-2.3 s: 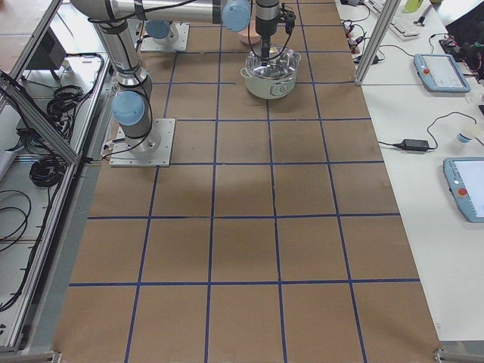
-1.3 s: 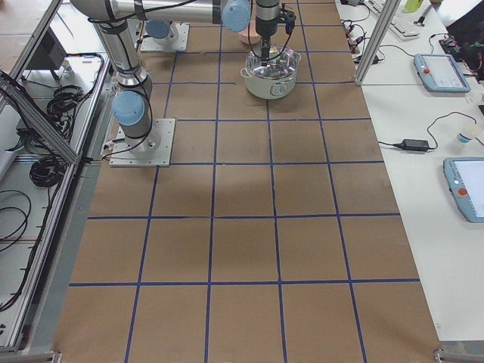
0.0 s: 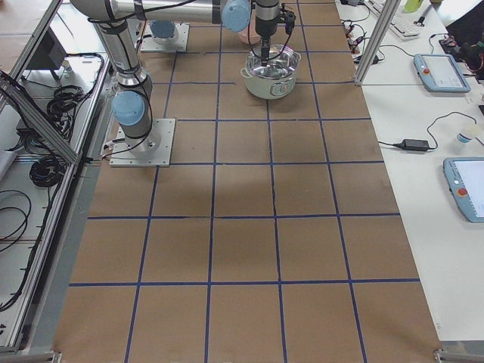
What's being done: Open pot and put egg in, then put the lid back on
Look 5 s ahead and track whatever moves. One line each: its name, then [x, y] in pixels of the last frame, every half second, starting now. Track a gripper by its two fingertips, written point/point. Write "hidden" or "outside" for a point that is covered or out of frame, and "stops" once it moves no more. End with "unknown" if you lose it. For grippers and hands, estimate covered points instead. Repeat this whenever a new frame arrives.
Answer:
robot's left gripper: [252, 1]/[252, 9] [255, 13]/[254, 22] [250, 18]/[248, 27] [249, 20]/[248, 29] [249, 23]/[249, 32] [248, 26]/[251, 35] [248, 26]/[252, 35] [247, 28]/[251, 36] [247, 32]/[251, 40] stops
robot's right gripper: [265, 51]/[264, 66] [265, 51]/[264, 66] [264, 51]/[264, 66] [265, 51]/[264, 66] [263, 53]/[262, 68] [263, 53]/[262, 69] [266, 50]/[266, 65] [273, 41]/[272, 55] [277, 45]/[276, 59] [275, 44]/[274, 58] [273, 47]/[273, 59]

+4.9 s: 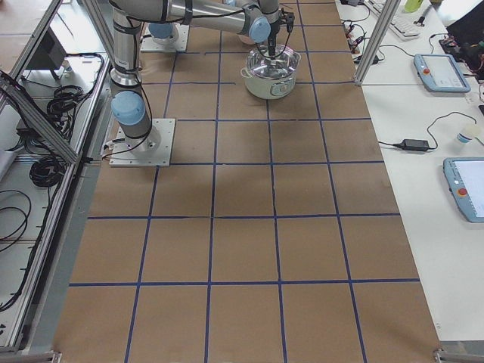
glass pot lid: [272, 61] [273, 60] [274, 58] [273, 63] [272, 70] [273, 74] [274, 78] stops
robot's left gripper: [249, 32]/[253, 40] [250, 32]/[254, 40] [251, 35]/[253, 39] [252, 34]/[253, 38] [255, 27]/[258, 31] [262, 21]/[264, 25] [271, 20]/[272, 24] [274, 31]/[274, 36] [276, 42]/[276, 48] [275, 49]/[275, 55] [274, 51]/[273, 58]
robot's right gripper: [273, 46]/[273, 59] [273, 51]/[272, 58] [275, 45]/[274, 53] [275, 51]/[274, 60] [274, 56]/[273, 65] [274, 60]/[274, 68] [275, 67]/[275, 75] stops

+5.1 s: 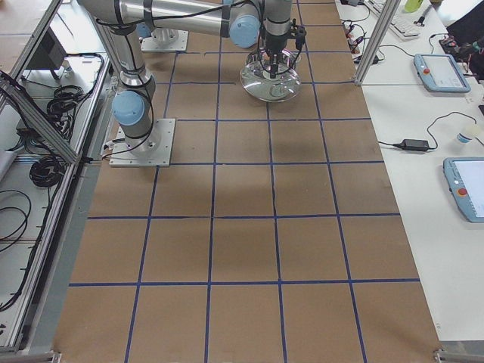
glass pot lid: [271, 80] [271, 80] [268, 73] [265, 66] [265, 61] [265, 57] [266, 55] [269, 56] [271, 57] stops
robot's left gripper: [274, 51]/[273, 58] [278, 38]/[277, 50] [272, 5]/[273, 15] outside outside stops
robot's right gripper: [274, 68]/[273, 77] [273, 68]/[273, 77] [273, 67]/[273, 76] [269, 55]/[267, 63] [267, 45]/[265, 53] [267, 43]/[266, 51] [267, 43]/[266, 51] [269, 46]/[268, 54] [273, 45]/[273, 53] stops

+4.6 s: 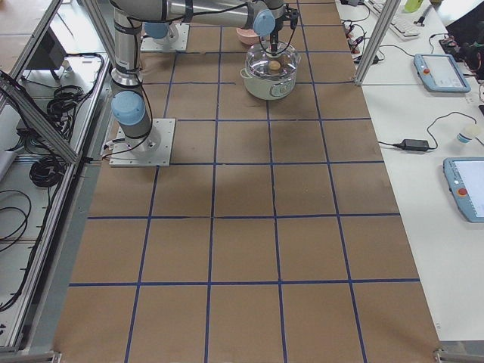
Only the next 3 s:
robot's right gripper: [274, 47]/[274, 55] [275, 47]/[275, 55] [276, 47]/[276, 55] [276, 46]/[276, 55] [287, 48]/[286, 58] [294, 57]/[290, 69] [279, 54]/[273, 69]

